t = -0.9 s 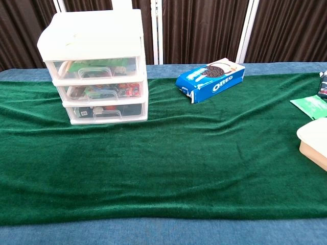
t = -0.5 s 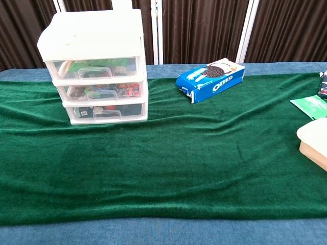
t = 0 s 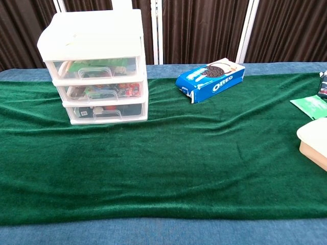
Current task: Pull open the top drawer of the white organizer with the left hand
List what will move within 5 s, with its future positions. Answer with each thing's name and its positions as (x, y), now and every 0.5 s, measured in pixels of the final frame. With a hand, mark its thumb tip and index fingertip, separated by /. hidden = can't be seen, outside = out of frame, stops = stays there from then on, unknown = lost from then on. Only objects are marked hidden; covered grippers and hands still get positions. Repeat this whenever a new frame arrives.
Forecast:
left robot hand: outside outside (25, 91)/(51, 73) (66, 87)/(87, 75) (82, 86)/(101, 76) (93, 82)/(111, 75) (95, 85)/(115, 77) (93, 86)/(119, 80) (82, 80)/(107, 67) (70, 71)/(95, 56) (67, 65)/(93, 58)

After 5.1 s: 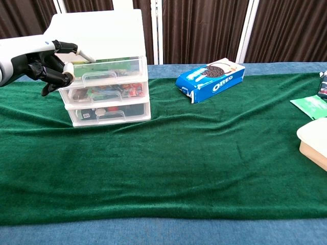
clear plastic drawer with green packets: (98, 66) (98, 67) (98, 72) (99, 75) (98, 78) (100, 80) (101, 81) (100, 84) (100, 87) stops
left robot hand: (69, 65)/(95, 61) (70, 65)/(95, 63) (70, 66)/(95, 73) (70, 67)/(94, 77) (68, 69)/(94, 79) (71, 72)/(97, 82) (72, 74)/(99, 84) (72, 76)/(99, 86) (73, 75)/(100, 87) (58, 52)/(90, 46) (18, 75)/(48, 34)

